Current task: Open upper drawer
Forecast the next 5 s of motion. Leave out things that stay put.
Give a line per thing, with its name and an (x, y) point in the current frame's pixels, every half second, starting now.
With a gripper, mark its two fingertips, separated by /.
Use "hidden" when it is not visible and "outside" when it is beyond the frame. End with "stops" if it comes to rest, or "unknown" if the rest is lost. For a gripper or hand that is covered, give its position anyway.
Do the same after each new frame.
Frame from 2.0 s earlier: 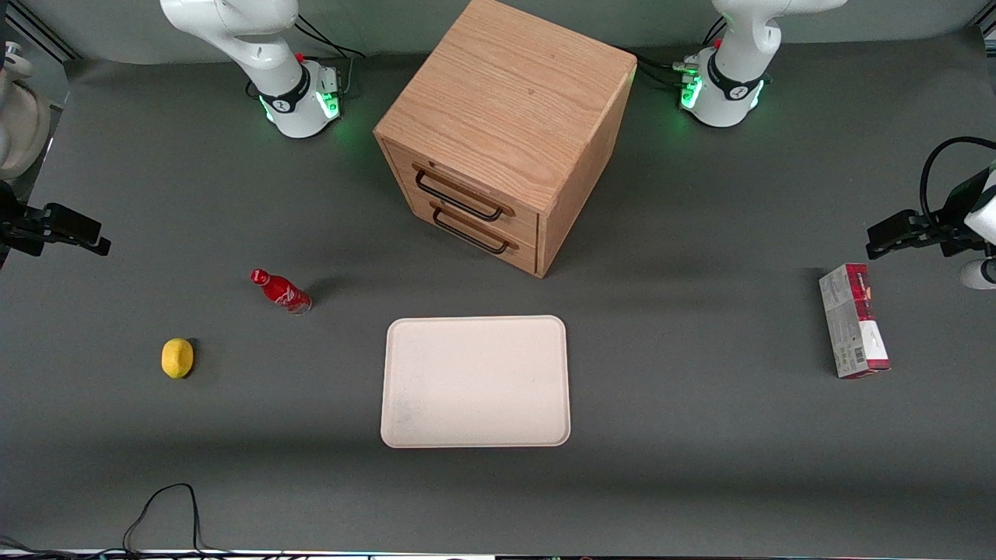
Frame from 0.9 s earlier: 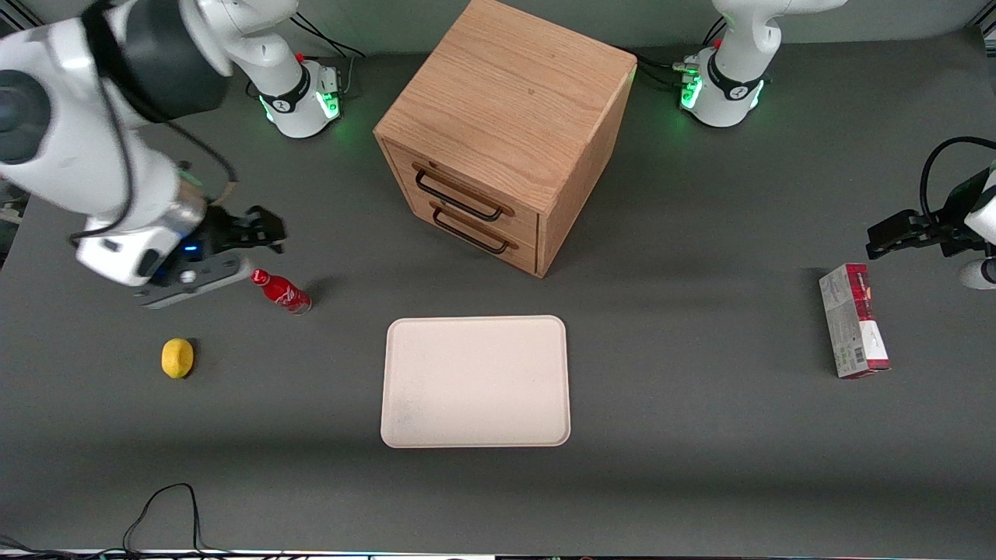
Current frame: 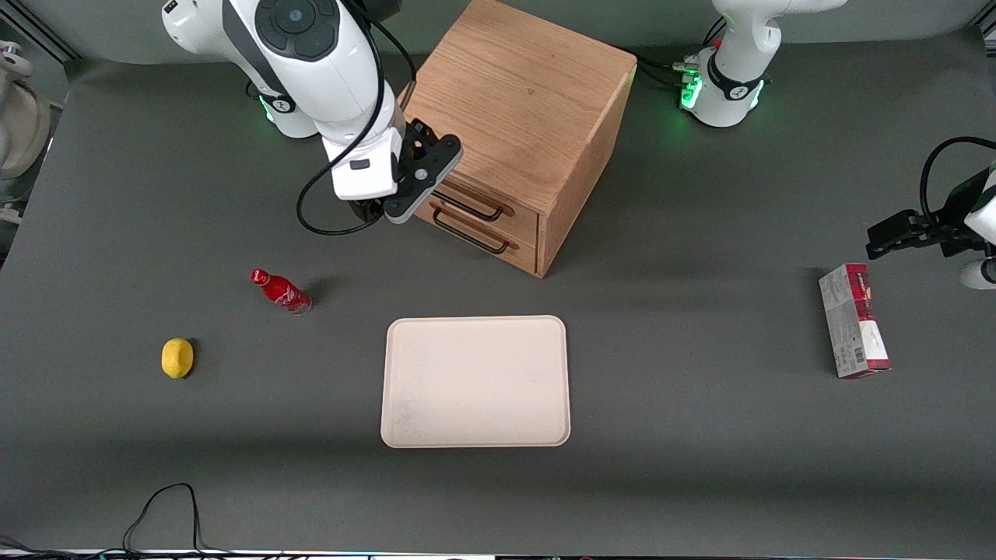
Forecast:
wooden upper drawer with black handle: (495, 135) (495, 135) (495, 135) (495, 135) (495, 135) (495, 135) (494, 138) (486, 152) (478, 165) (474, 171) (468, 182)
gripper: (389, 215)/(427, 173) (406, 216)/(436, 170) (417, 238)/(445, 195) (428, 232)/(454, 189) (429, 240)/(453, 198) (431, 243)/(455, 203) (433, 246)/(456, 205) (421, 269)/(444, 227) (416, 282)/(440, 239) (417, 287)/(440, 243) (406, 302)/(430, 259)

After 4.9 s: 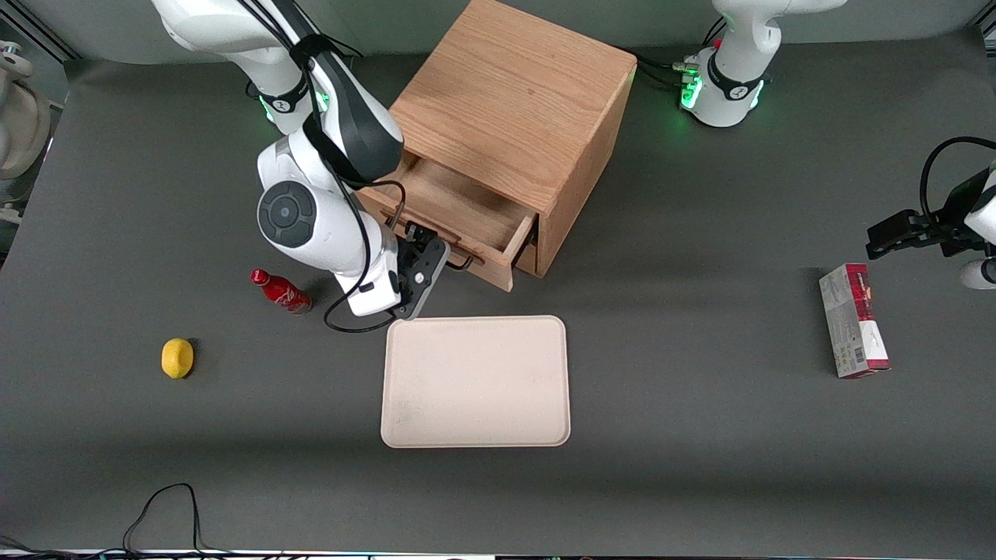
wooden upper drawer with black handle: (470, 179) (459, 197) (455, 205) (446, 220) (437, 235) (430, 247) stops
gripper: (410, 299)/(433, 255) (393, 313)/(418, 270) (380, 319)/(406, 276) (371, 335)/(398, 292) (357, 352)/(386, 310) (344, 364)/(375, 322) (339, 364)/(371, 321) (304, 348)/(343, 303) (175, 321)/(233, 294) (81, 307)/(143, 299) (59, 270)/(117, 264)

